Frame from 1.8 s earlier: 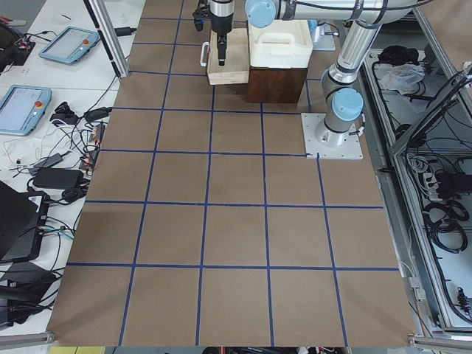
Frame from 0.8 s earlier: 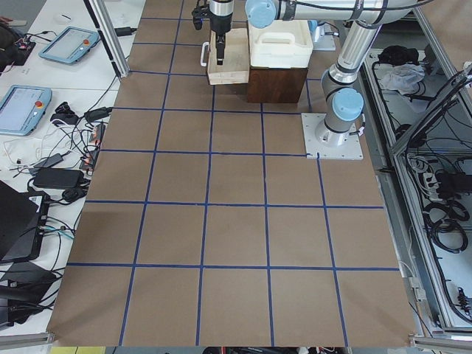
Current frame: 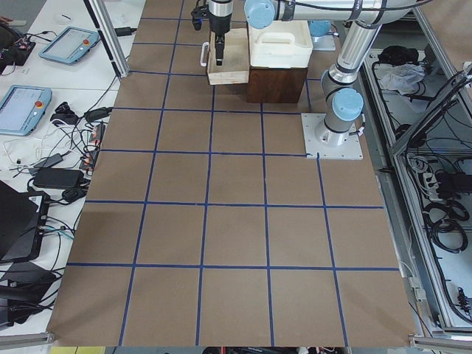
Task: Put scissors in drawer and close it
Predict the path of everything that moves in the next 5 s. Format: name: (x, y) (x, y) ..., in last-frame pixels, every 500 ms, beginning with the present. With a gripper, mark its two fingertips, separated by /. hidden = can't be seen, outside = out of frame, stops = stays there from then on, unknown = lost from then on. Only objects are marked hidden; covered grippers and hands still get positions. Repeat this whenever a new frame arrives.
left gripper: (219, 65)/(219, 63) (220, 65)/(220, 63) (220, 65)/(220, 63) (221, 66)/(221, 63) (221, 66)/(221, 63) (221, 66)/(221, 63) (221, 66)/(221, 63) (220, 66)/(220, 64) (218, 68)/(218, 66) (214, 70)/(214, 68) (204, 68)/(204, 66)

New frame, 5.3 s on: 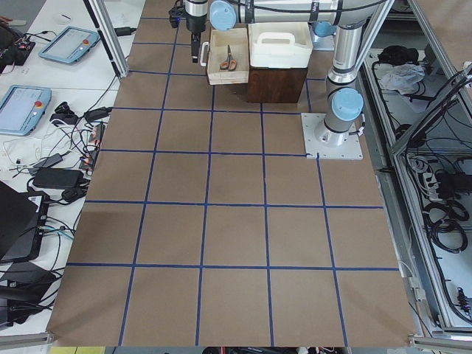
left gripper: (195, 63)/(195, 60) (195, 67)/(195, 64) (195, 71)/(195, 68) (195, 74)/(195, 72) (197, 74)/(197, 72) (199, 73)/(199, 71) (201, 71)/(201, 69) (203, 70)/(203, 67) (203, 69)/(203, 66) (204, 68)/(204, 66) (207, 68)/(207, 66)

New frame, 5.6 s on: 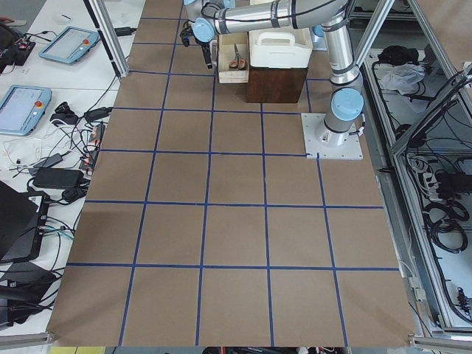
orange-handled scissors: (237, 59) (240, 59) (242, 59) (244, 59) (245, 59) (246, 59) (248, 59) (250, 59) hidden hidden hidden
wooden drawer with white handle: (237, 55) (240, 55) (242, 55) (244, 55) (245, 55) (246, 55) (248, 55) (251, 55) (256, 55) (260, 55) (263, 55)
left gripper: (210, 68)/(210, 66) (213, 68)/(213, 66) (216, 68)/(216, 66) (218, 68)/(218, 66) (219, 68)/(219, 66) (221, 68)/(221, 66) (223, 68)/(223, 66) (226, 69)/(226, 66) (231, 68)/(231, 66) (235, 67)/(235, 65) (238, 67)/(238, 64)

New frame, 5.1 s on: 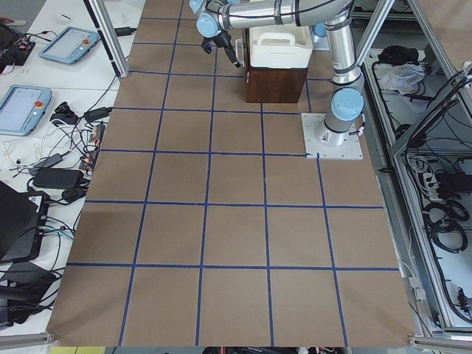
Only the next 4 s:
left gripper: (239, 66)/(239, 64) (240, 66)/(240, 64) (233, 64)/(233, 62) (222, 62)/(222, 60) (210, 60)/(210, 57) (195, 59)/(195, 57) (193, 60)/(193, 58) (202, 62)/(202, 60) (211, 65)/(211, 62)

